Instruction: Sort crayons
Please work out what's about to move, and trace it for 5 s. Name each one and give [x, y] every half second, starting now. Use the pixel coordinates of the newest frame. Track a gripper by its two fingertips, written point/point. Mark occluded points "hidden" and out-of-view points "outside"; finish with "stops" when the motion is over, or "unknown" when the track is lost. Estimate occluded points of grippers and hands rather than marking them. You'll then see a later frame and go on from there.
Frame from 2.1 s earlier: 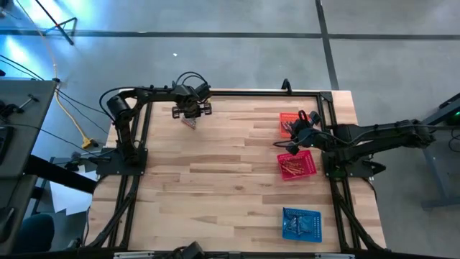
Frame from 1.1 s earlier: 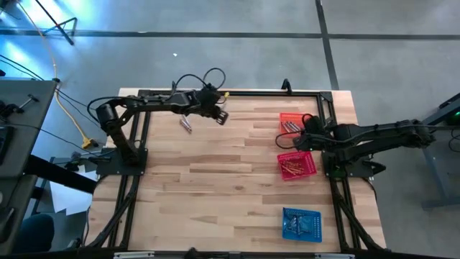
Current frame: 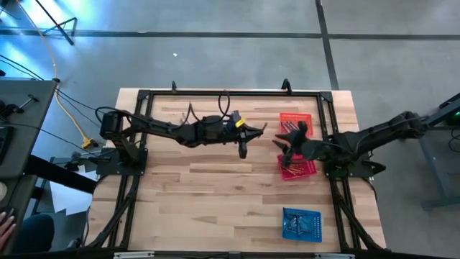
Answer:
purple crayon: [263, 130] [263, 134] [264, 139] [264, 139] [264, 140] [264, 141] [264, 141] [264, 140] [277, 122] hidden hidden
robot's left gripper: [263, 131]/[263, 131] [265, 138]/[265, 139] [265, 141]/[265, 142] [264, 139]/[264, 139] [265, 142]/[265, 142] [265, 143]/[265, 143] [264, 141]/[265, 143] [264, 139]/[266, 145] [262, 134]/[264, 139] stops
robot's right gripper: [273, 140]/[275, 135] [266, 146]/[267, 141] [265, 143]/[266, 138] [266, 141]/[268, 136] [265, 141]/[266, 137] [262, 140]/[263, 136] [262, 138]/[262, 138] [263, 137]/[263, 137] [281, 118]/[281, 118] [291, 117]/[291, 117] [290, 121]/[290, 120]

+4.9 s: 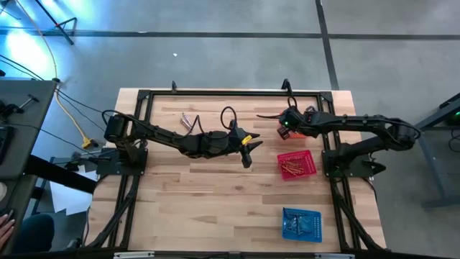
pinkish-brown crayon: [185, 124] [185, 124] [185, 124] hidden [185, 124] hidden hidden hidden hidden [177, 127] [167, 129]
robot's left gripper: [260, 136]/[263, 141] [260, 136]/[263, 141] [251, 135]/[253, 141] [194, 121]/[198, 125] [188, 117]/[193, 118] [186, 116]/[191, 116] [184, 121]/[189, 121] [184, 121]/[189, 121] [184, 122]/[188, 122] [187, 124]/[187, 124] [194, 121]/[195, 121]
robot's right gripper: [290, 120]/[290, 120] [289, 123]/[290, 122] [286, 119]/[290, 117] [280, 116]/[283, 112] stops

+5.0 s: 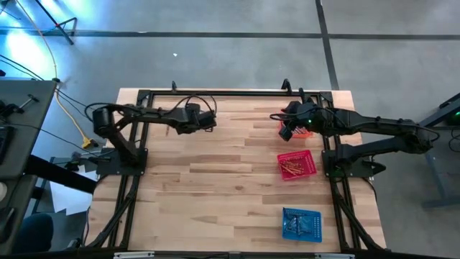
mauve crayon: hidden [236, 124] [241, 126] [247, 128] [254, 130] [257, 129] [263, 131] [268, 133] [268, 133] [266, 130] hidden
robot's left gripper: [194, 121]/[195, 121] [235, 123]/[235, 123] [242, 126]/[242, 126] [246, 128]/[246, 128] [256, 128]/[256, 128] [256, 127]/[256, 127] [259, 131]/[259, 131] [268, 134]/[268, 134] [268, 134]/[269, 136] [264, 128]/[267, 134] [257, 123]/[261, 129]
robot's right gripper: [278, 115]/[281, 111] [272, 111]/[275, 107] [270, 114]/[272, 110] [270, 118]/[273, 114] [264, 137]/[264, 133] [258, 138]/[259, 133] [258, 136]/[259, 131] [258, 137]/[259, 132] [258, 136]/[258, 135] [261, 127]/[261, 127] [292, 116]/[292, 116]

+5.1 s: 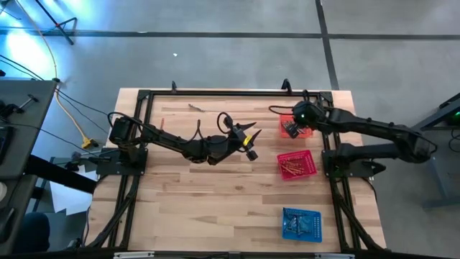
grey-violet crayon: [196, 108] [196, 108] [196, 108] [196, 108] [196, 108] hidden hidden [196, 108] [195, 109] [190, 113] [185, 119]
robot's left gripper: [257, 123]/[261, 129] [257, 125]/[262, 132] [257, 125]/[261, 132] [257, 125]/[261, 132] [219, 115]/[222, 120] [199, 109]/[200, 115] [194, 103]/[194, 109] [198, 101]/[198, 107] [197, 104]/[197, 109] [202, 91]/[202, 96] [183, 108]/[183, 113]
robot's right gripper: [294, 116]/[294, 116] [295, 125]/[295, 125] [294, 125]/[295, 125] [293, 126]/[295, 125] [284, 115]/[286, 113] [278, 121]/[279, 119] [278, 119]/[280, 117] [275, 116]/[277, 114] stops

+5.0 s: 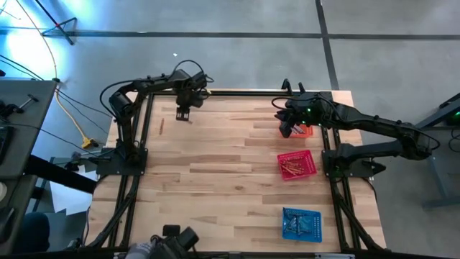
grey-violet crayon: [185, 119] [184, 120] [183, 120] [183, 121] [184, 123] [186, 121] [208, 119] [234, 118] [251, 121] [263, 127] [270, 132]
robot's left gripper: [183, 108]/[183, 113] [178, 120]/[177, 124] [172, 119]/[171, 124] [174, 117]/[172, 121] [183, 119]/[181, 123] [184, 123]/[184, 123] [191, 116]/[191, 116] [224, 112]/[224, 112] [256, 122]/[256, 122] [266, 129]/[266, 129] [274, 135]/[274, 135]
robot's right gripper: [275, 115]/[276, 113] [275, 115]/[276, 113] [275, 115]/[276, 113] [275, 115]/[276, 113] [275, 115]/[276, 113] [275, 115]/[276, 113] [276, 117]/[278, 115] [287, 123]/[289, 121] [277, 127]/[278, 124] [277, 132]/[277, 129] [276, 133]/[276, 130]

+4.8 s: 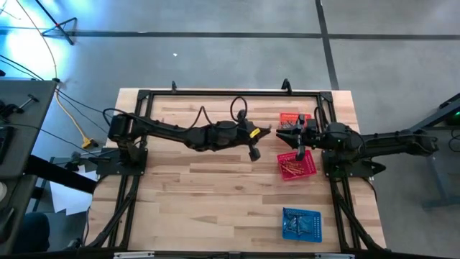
grey-violet crayon: [269, 130] [272, 135] [272, 140] [272, 140] [272, 139] [271, 139] hidden hidden hidden [296, 127] [296, 127]
robot's left gripper: [270, 130]/[270, 130] [274, 136]/[274, 136] [274, 140]/[274, 140] [274, 140]/[274, 140] [274, 140]/[274, 140] [272, 140]/[273, 144] [269, 134]/[271, 141] [269, 134]/[271, 141] [269, 134]/[271, 141] [231, 119]/[235, 124] [175, 122]/[179, 125]
robot's right gripper: [276, 134]/[276, 131] [277, 137]/[276, 133] [277, 140]/[277, 132] [270, 141]/[269, 133] [263, 137]/[263, 135] [265, 132]/[265, 132] [289, 117]/[289, 116] [292, 117]/[292, 117] [289, 120]/[291, 119] [279, 114]/[282, 111] [278, 121]/[280, 116]

